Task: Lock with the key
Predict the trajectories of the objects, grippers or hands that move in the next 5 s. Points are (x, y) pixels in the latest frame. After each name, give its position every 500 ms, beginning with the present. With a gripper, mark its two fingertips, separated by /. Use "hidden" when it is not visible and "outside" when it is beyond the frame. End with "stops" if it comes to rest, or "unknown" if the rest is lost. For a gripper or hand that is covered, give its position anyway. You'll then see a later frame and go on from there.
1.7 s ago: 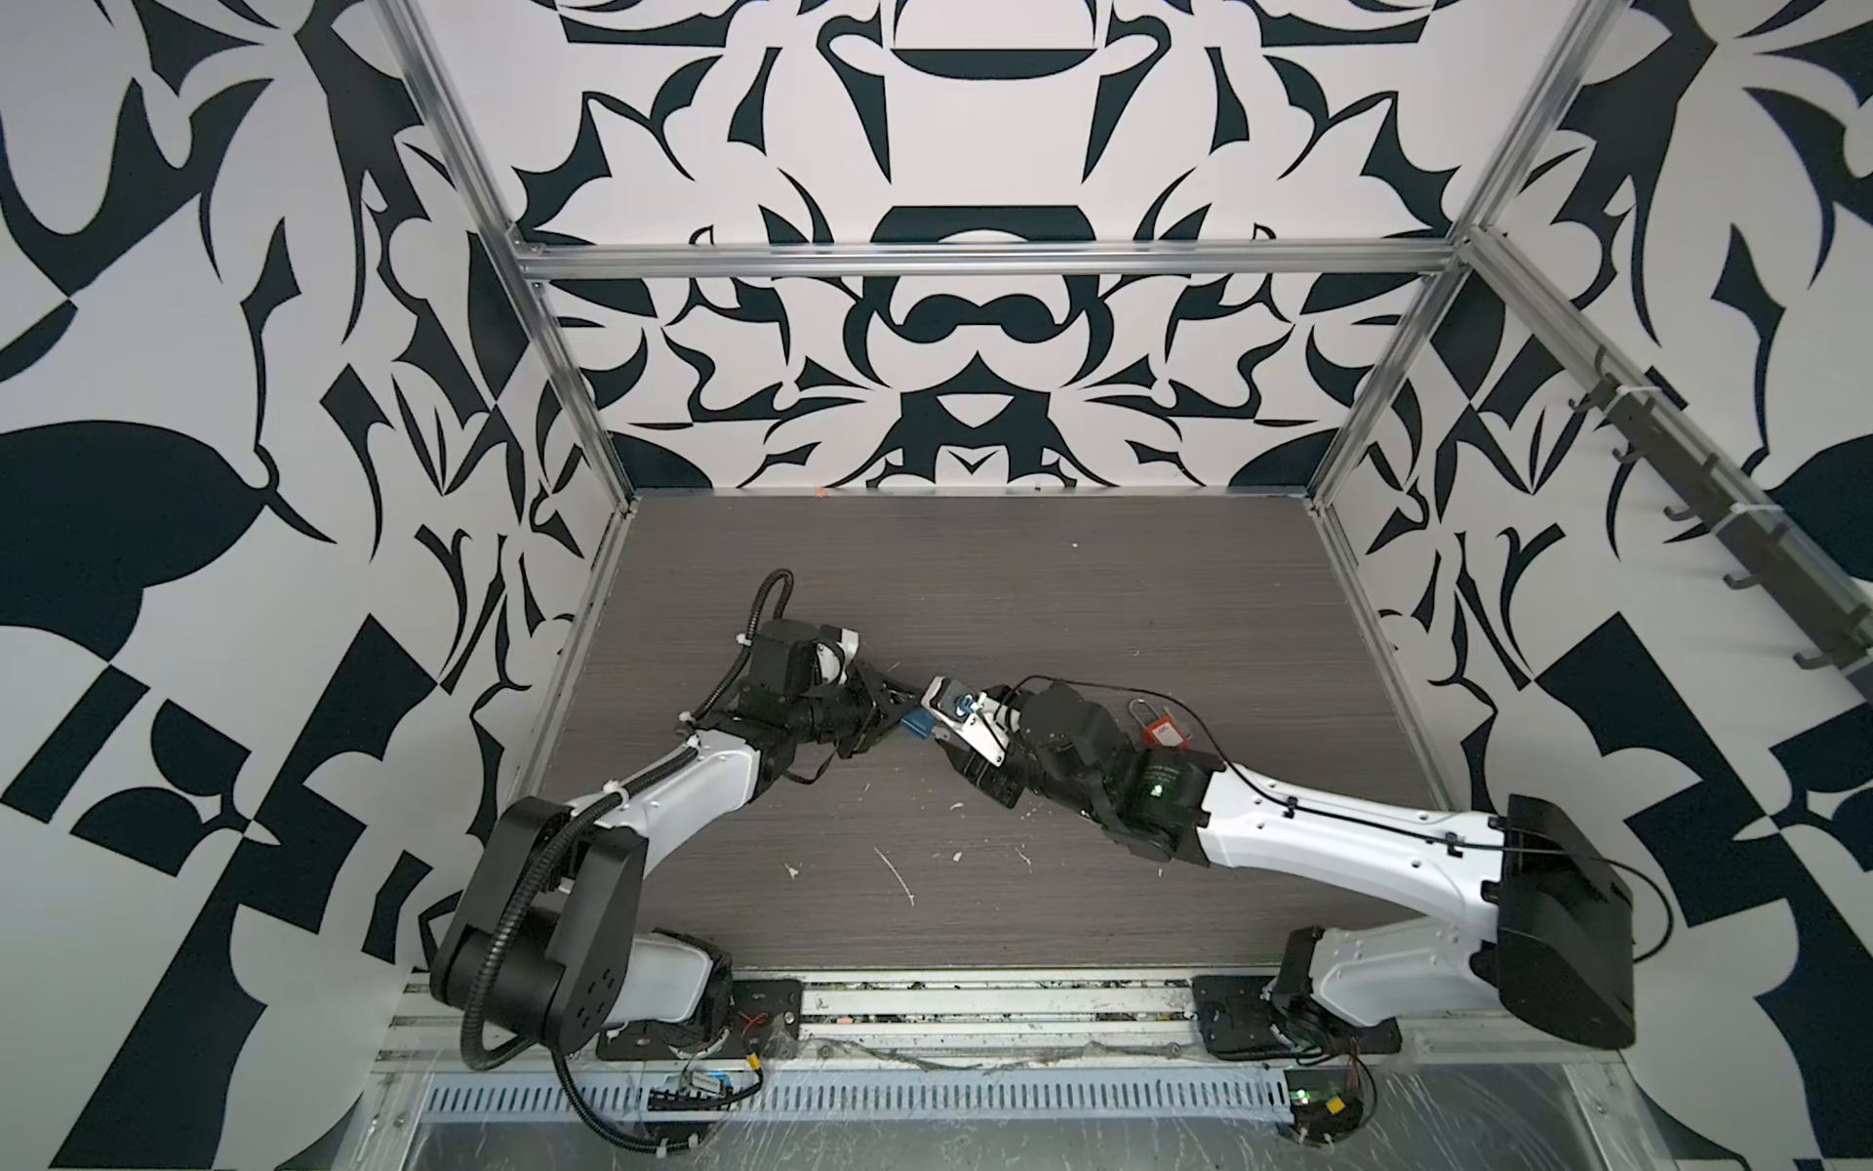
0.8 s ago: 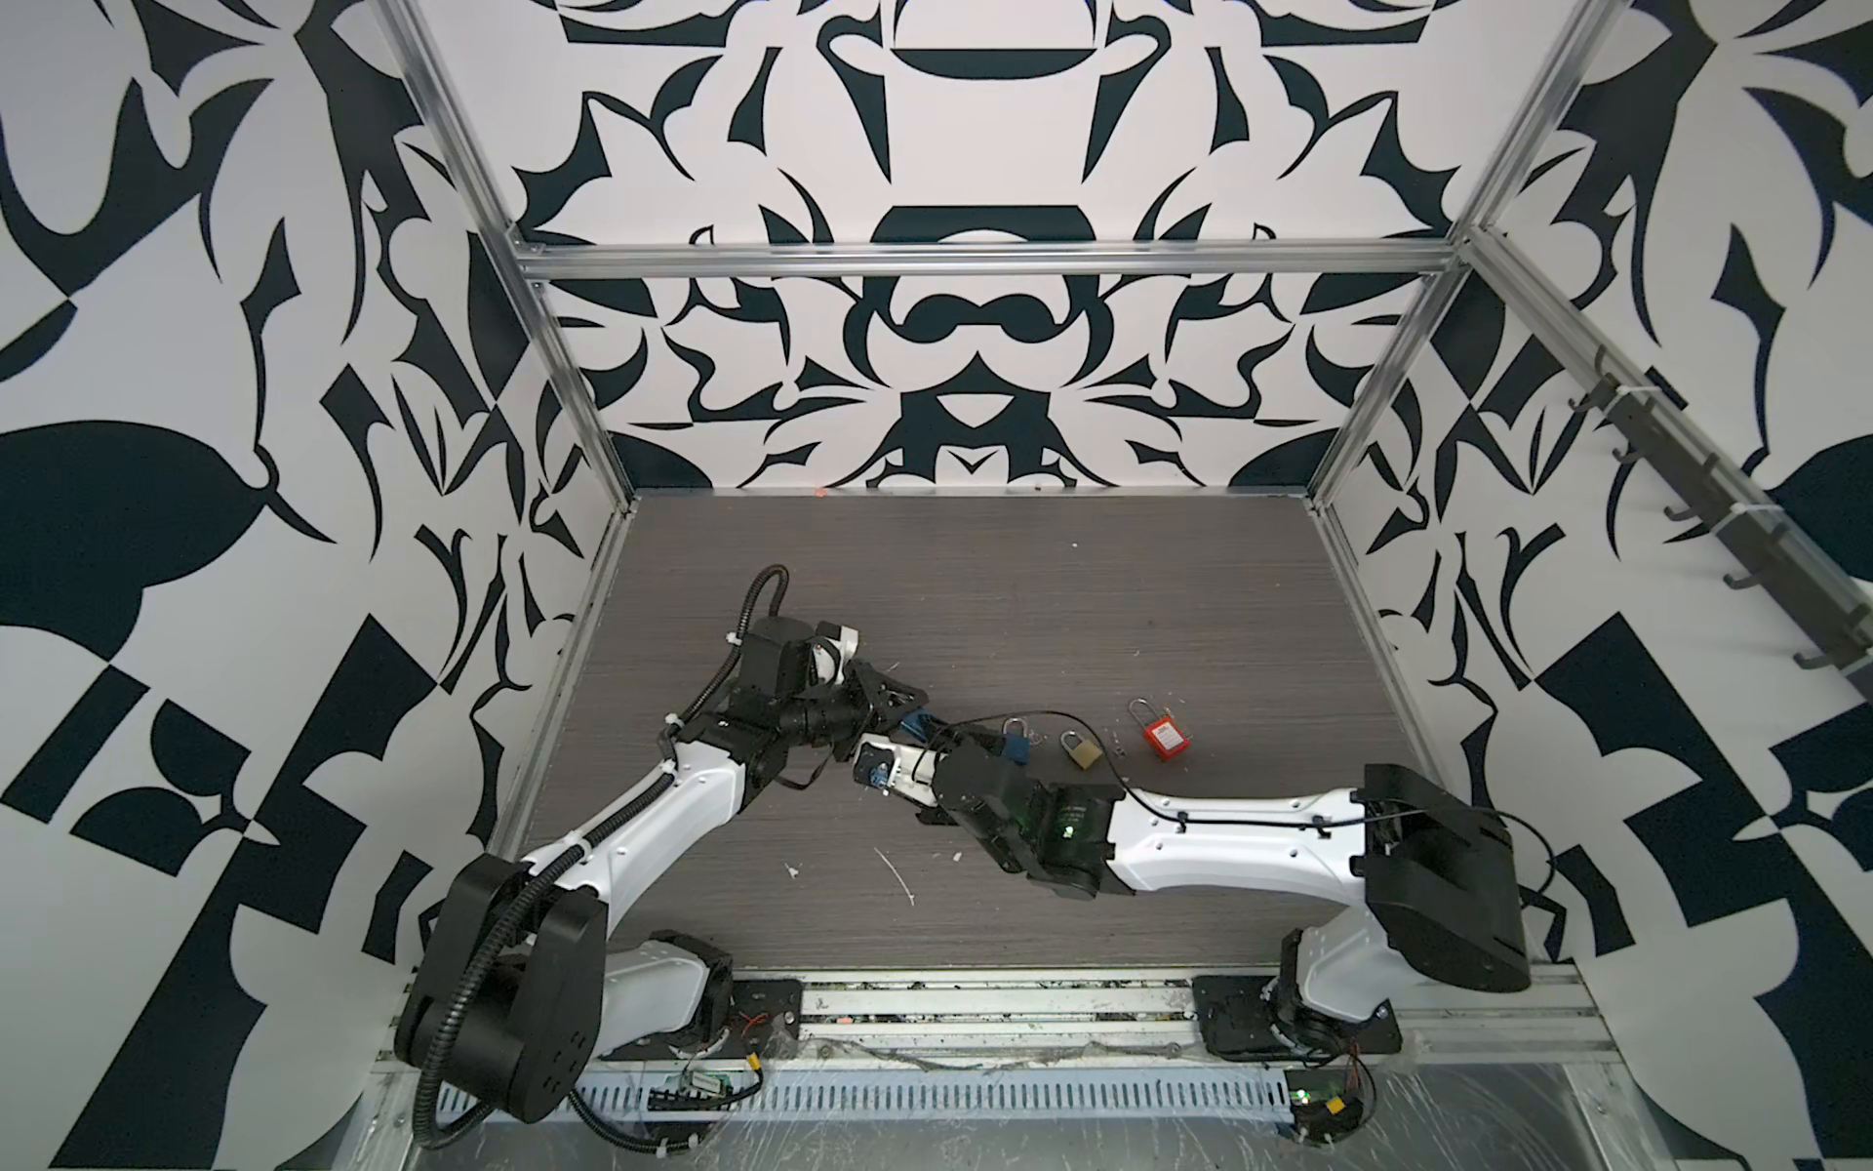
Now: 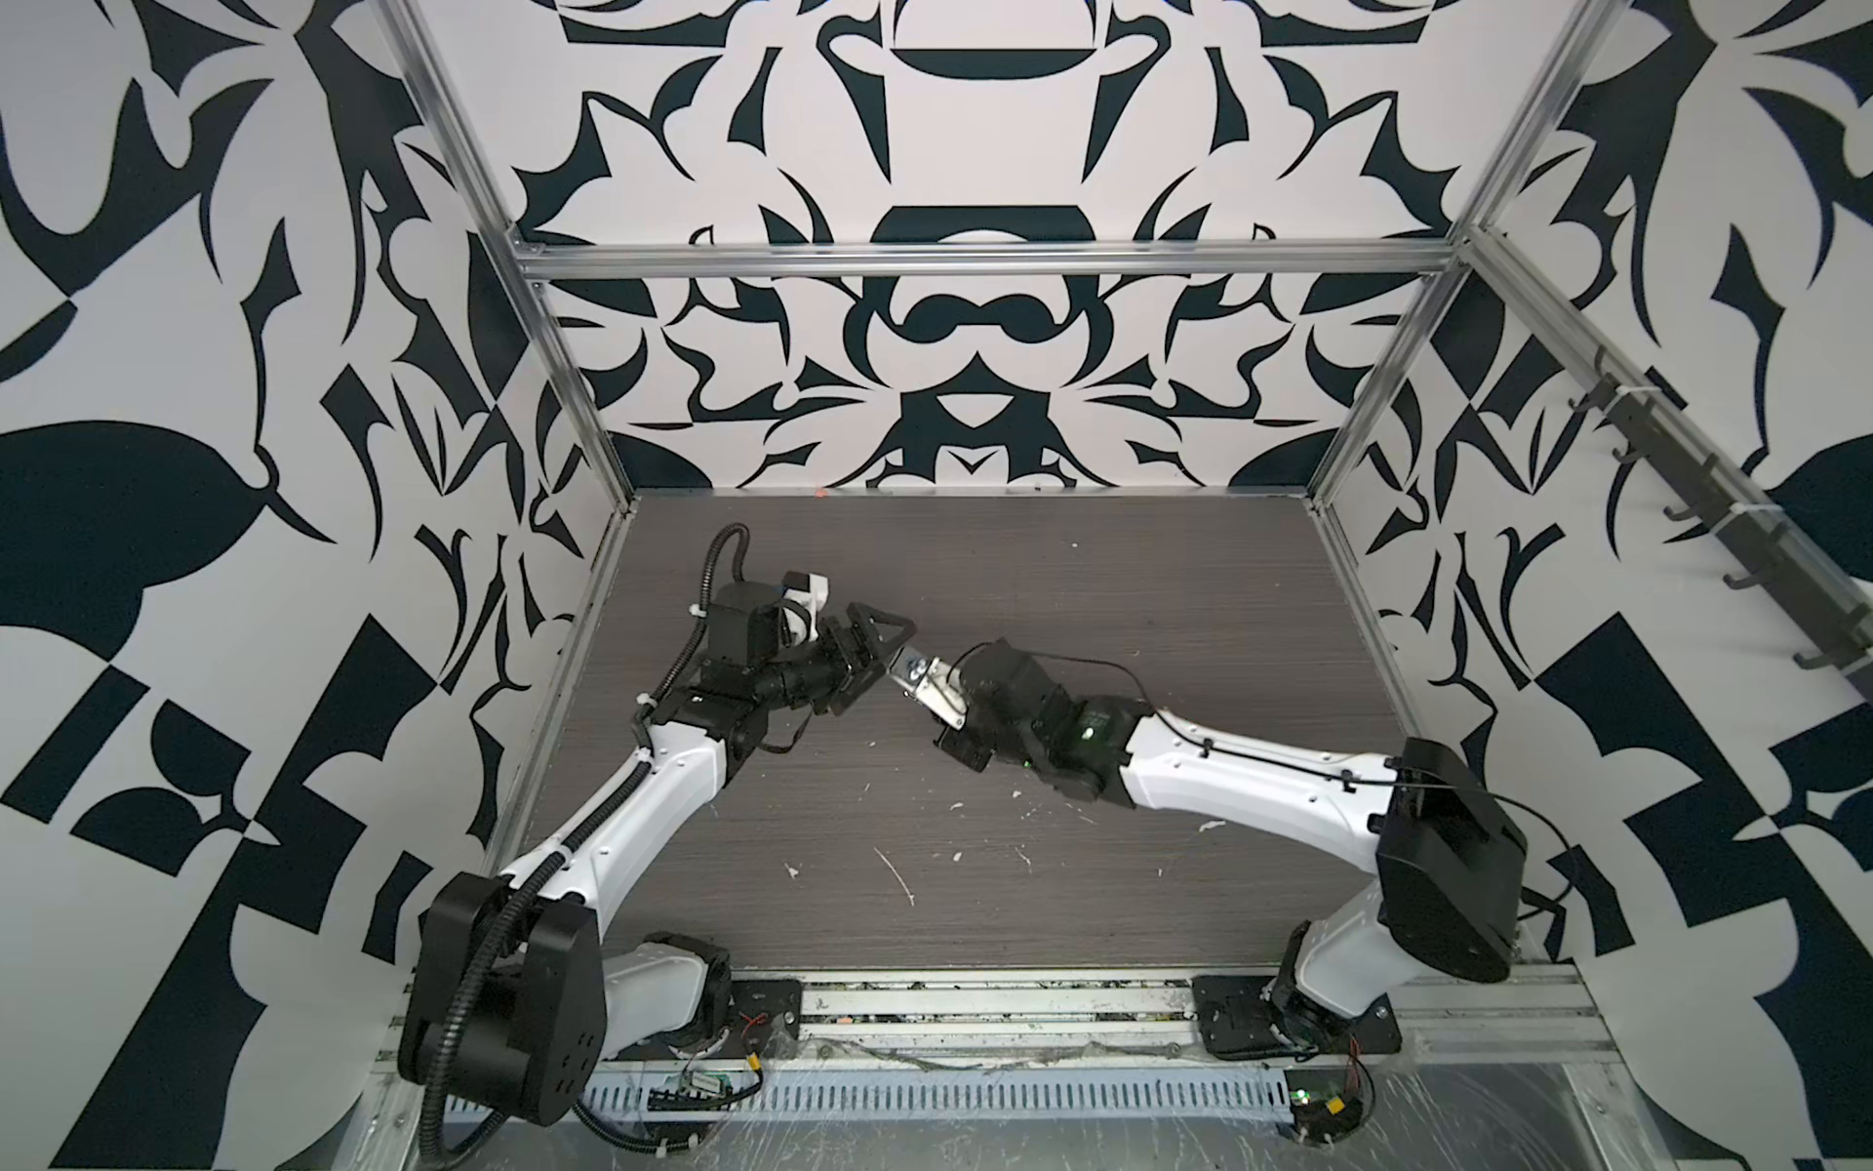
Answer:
blue padlock: (904, 665) (948, 680) (942, 684) (941, 674) (933, 665) (918, 659) (921, 661) (919, 659) (932, 675) (945, 692) (943, 696)
small silver key: hidden (989, 694) (978, 695) (973, 687) (967, 677) (956, 671) (957, 673) (954, 671) (967, 685) (980, 700) (978, 703)
robot's left gripper: (886, 668)/(916, 629) (855, 648)/(873, 636) (916, 682)/(924, 681) (920, 685)/(921, 684) (906, 660)/(906, 658) (900, 661)/(901, 658) (906, 662)/(906, 659) (906, 657)/(907, 654) (893, 662)/(906, 648) (900, 665)/(906, 660) (910, 675)/(914, 672)
robot's right gripper: (933, 697)/(939, 688) (977, 674)/(981, 674) (958, 674)/(959, 676) (958, 674)/(959, 676) (980, 657)/(1001, 648) (945, 688)/(963, 663) (935, 678)/(952, 656) (932, 671)/(936, 665) (952, 662)/(954, 662) (959, 692)/(960, 692) (956, 695)/(957, 696)

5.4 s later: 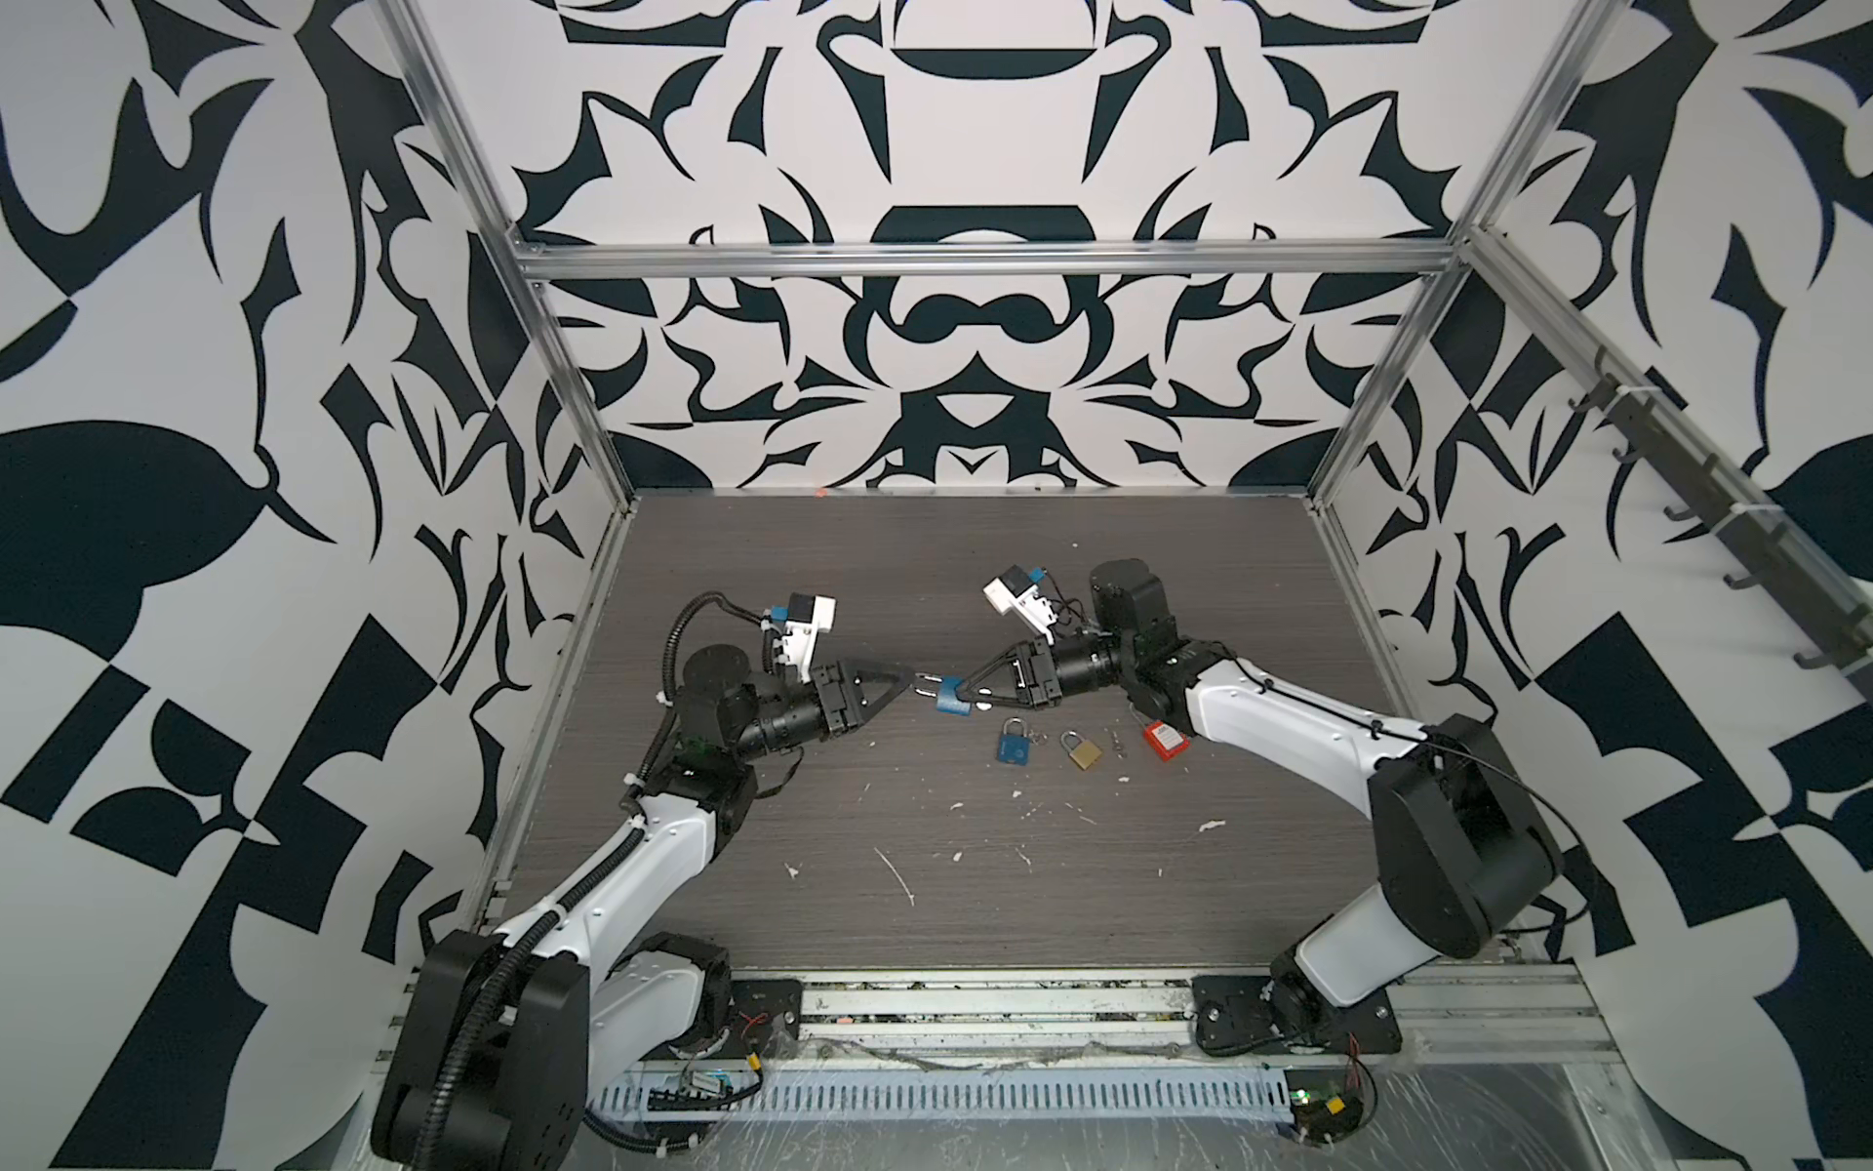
blue padlock: (945, 694) (944, 692) (941, 683) (936, 672) (932, 662) (923, 642) (919, 635) (917, 638) (906, 638) (932, 676) (926, 685)
small silver key: (978, 703) (978, 699) (976, 692) (972, 681) (967, 671) (955, 654) (951, 647) (949, 647) (938, 647) (962, 688) (958, 699)
robot's left gripper: (906, 681)/(914, 675) (914, 682)/(922, 675) (922, 674)/(924, 673) (918, 662)/(919, 661) (918, 652)/(919, 650) (916, 638)/(917, 637) (914, 629)/(915, 627) (914, 632)/(915, 631) (903, 631)/(904, 629) (924, 669)/(924, 667) (916, 672)/(917, 671)
robot's right gripper: (957, 695)/(958, 696) (958, 694)/(959, 695) (956, 686)/(957, 687) (950, 672)/(951, 674) (945, 664)/(945, 666) (932, 646)/(933, 648) (927, 636)/(928, 639) (923, 638)/(924, 641) (916, 636)/(916, 639) (896, 615)/(898, 621) (909, 621)/(914, 632)

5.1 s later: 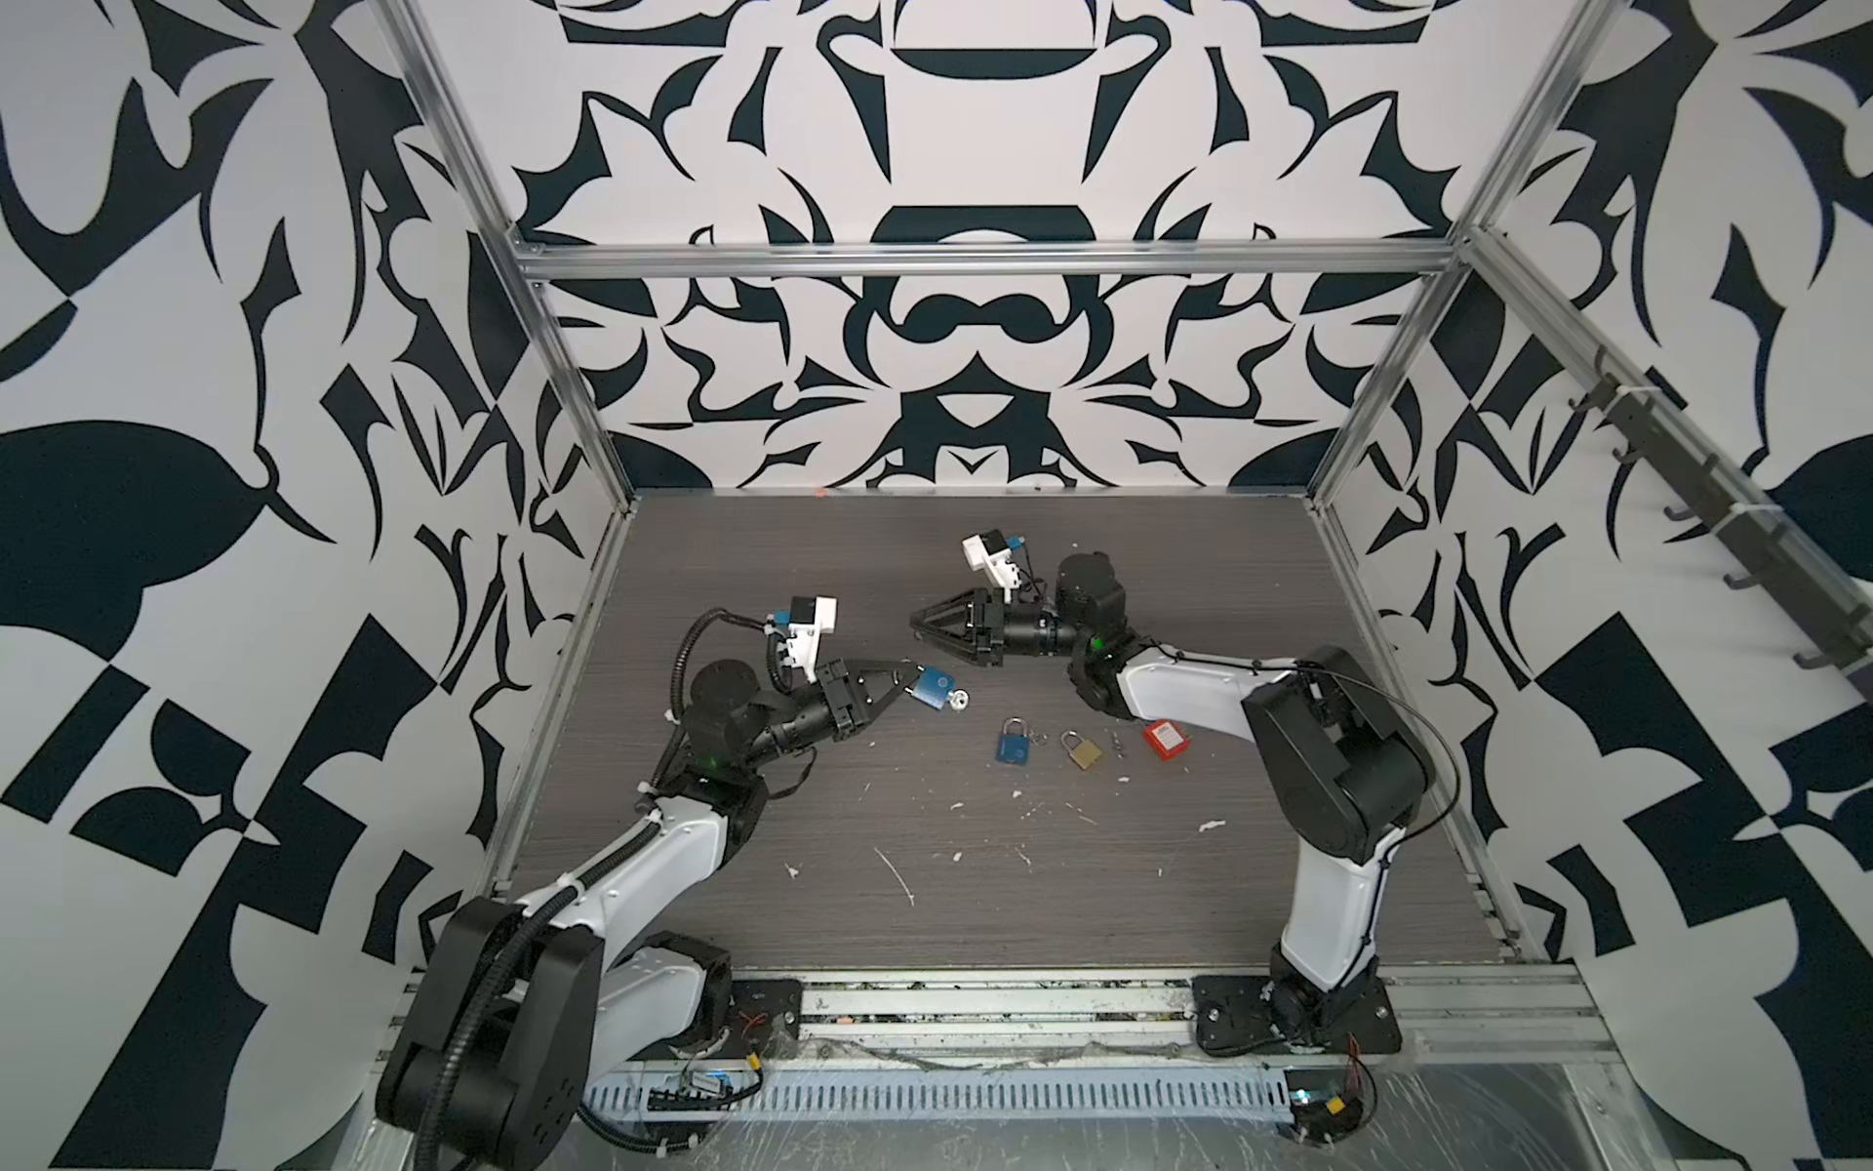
blue padlock: (925, 685) (917, 685) (903, 675) (901, 668) (895, 662) (882, 655) (873, 643) (878, 691) (919, 730) (939, 745) (936, 758)
small silver key: (957, 700) (947, 700) (933, 684) (932, 675) (935, 670) (938, 661) (971, 659) (995, 682) (1005, 705) stops
robot's left gripper: (915, 670)/(916, 669) (910, 675)/(911, 674) (889, 661)/(890, 659) (889, 651)/(889, 649) (889, 655)/(890, 653) (876, 647)/(876, 645) (864, 629)/(866, 627) (871, 673)/(874, 672) (914, 708)/(917, 707) (940, 724)/(943, 724) (936, 742)/(939, 741)
robot's right gripper: (912, 621)/(916, 632) (931, 606)/(930, 617) (952, 647)/(954, 655) (936, 666)/(936, 671) (928, 675)/(928, 676) (932, 669)/(932, 669) (980, 667)/(980, 667) (996, 684)/(996, 684) (1009, 706)/(1009, 706) stops

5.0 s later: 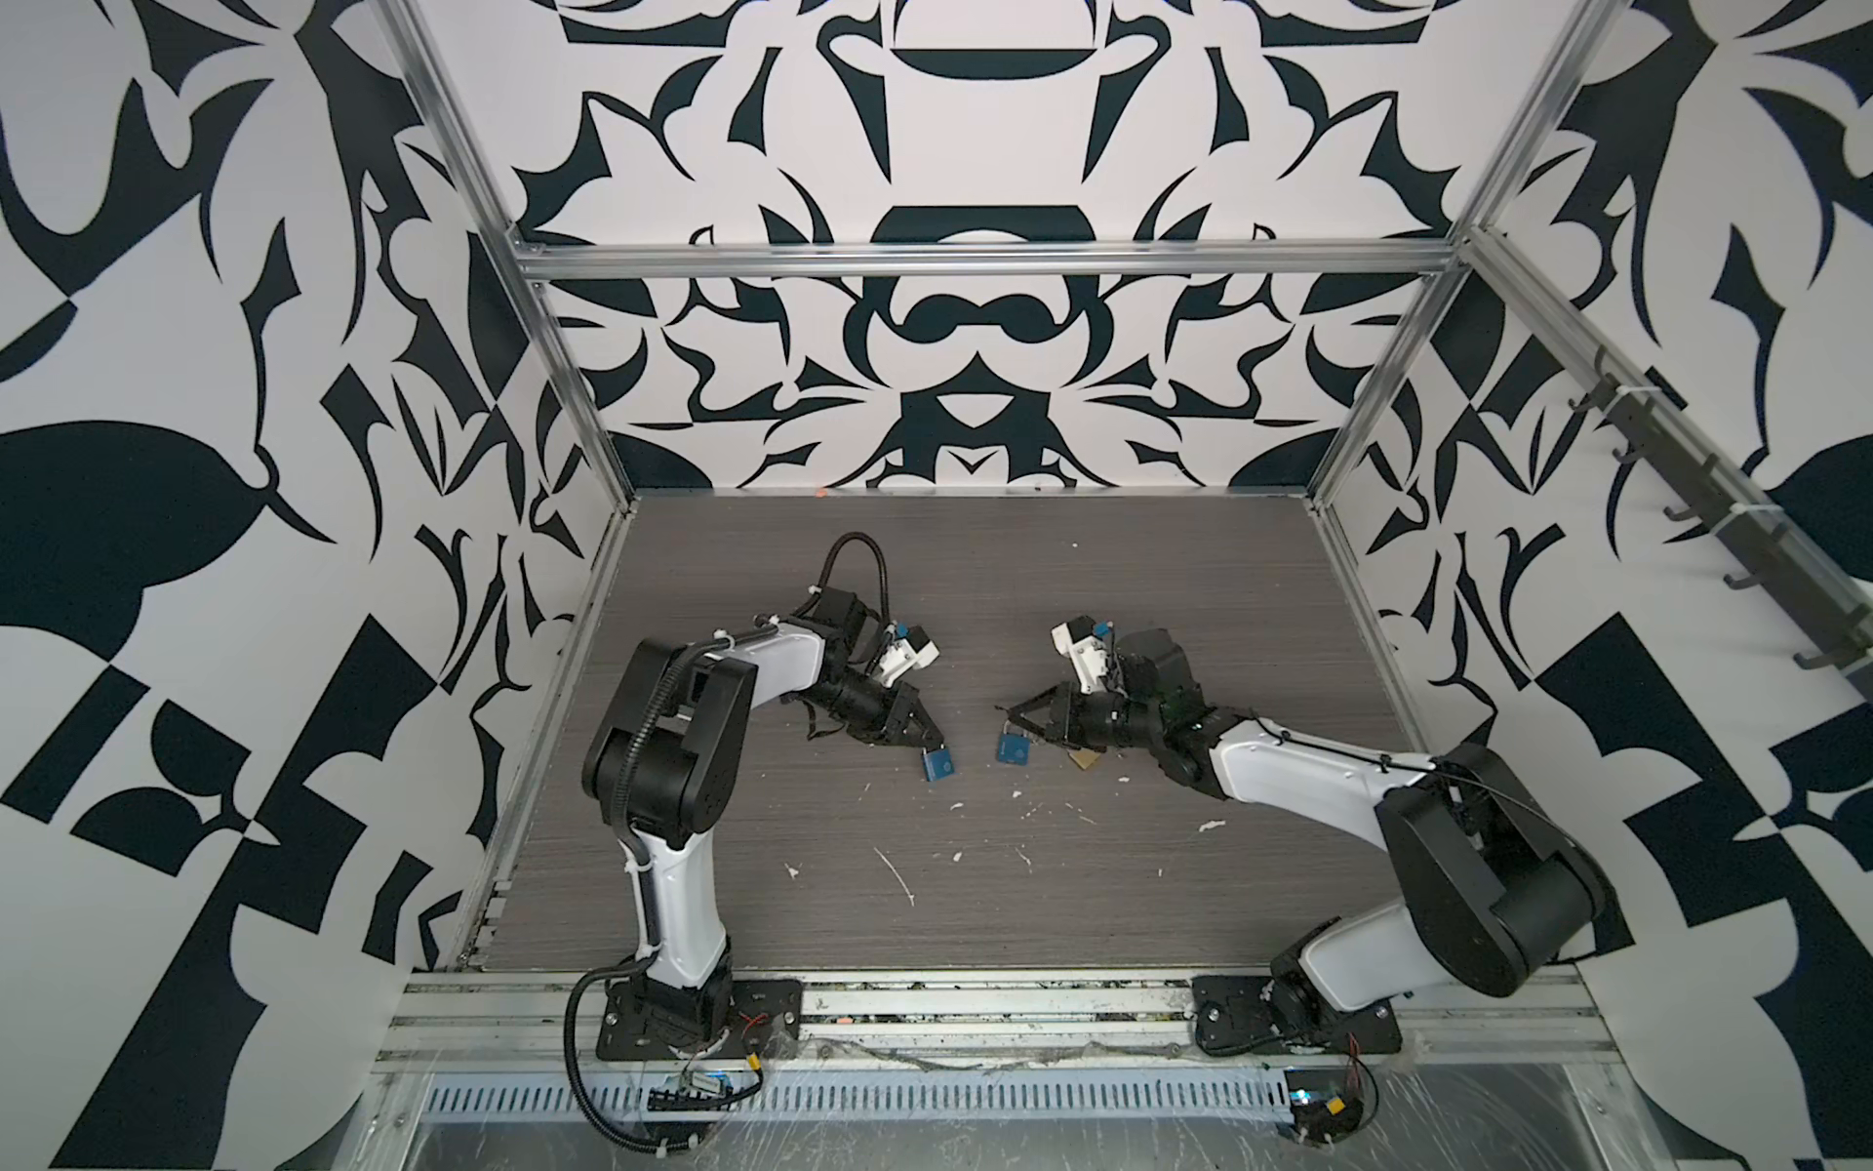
small silver key: (1004, 711) (998, 711) (975, 735) (972, 735) (961, 736) stops
robot's left gripper: (937, 741)/(940, 741) (923, 736)/(933, 735) (919, 708)/(937, 707) (875, 676)/(935, 684) (848, 695)/(911, 697) (860, 694)/(921, 698) (839, 692)/(902, 692) (723, 665)/(805, 659) (669, 697)/(749, 684) (696, 659)/(768, 653) (706, 656)/(777, 652)
robot's right gripper: (1011, 715)/(1011, 715) (1004, 715)/(1004, 715) (976, 736)/(976, 736) (974, 739)/(974, 739) (961, 746)/(967, 747) (957, 741)/(971, 744) (951, 734)/(967, 730) (1062, 642)/(1132, 637) (1121, 674)/(1198, 668) (1156, 651)/(1239, 644) (1211, 686)/(1287, 691)

